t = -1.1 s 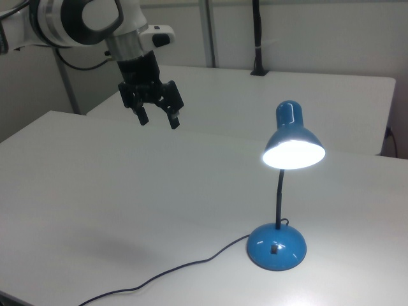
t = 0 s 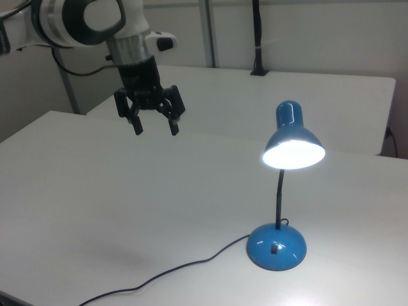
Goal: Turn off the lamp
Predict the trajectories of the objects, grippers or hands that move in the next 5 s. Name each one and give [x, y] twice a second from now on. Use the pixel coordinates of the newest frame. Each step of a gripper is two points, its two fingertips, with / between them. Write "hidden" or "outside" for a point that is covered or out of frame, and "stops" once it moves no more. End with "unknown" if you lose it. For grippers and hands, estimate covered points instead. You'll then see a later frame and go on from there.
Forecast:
gripper: [176, 134]/[143, 134] [222, 169]/[179, 172] [239, 223]/[233, 222] [261, 248]/[260, 247] [272, 255]/[272, 255] [275, 248]/[275, 247] [277, 246]/[276, 246] [278, 253]/[277, 253] [277, 256]/[277, 256] [263, 279]/[263, 279] [204, 195]/[203, 195]

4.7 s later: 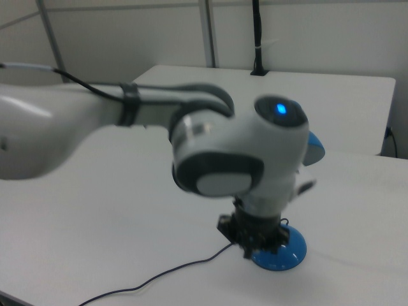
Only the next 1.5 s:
gripper: [248, 254]/[247, 254] [176, 155]/[175, 155] [142, 127]/[139, 126] [166, 123]/[140, 118]

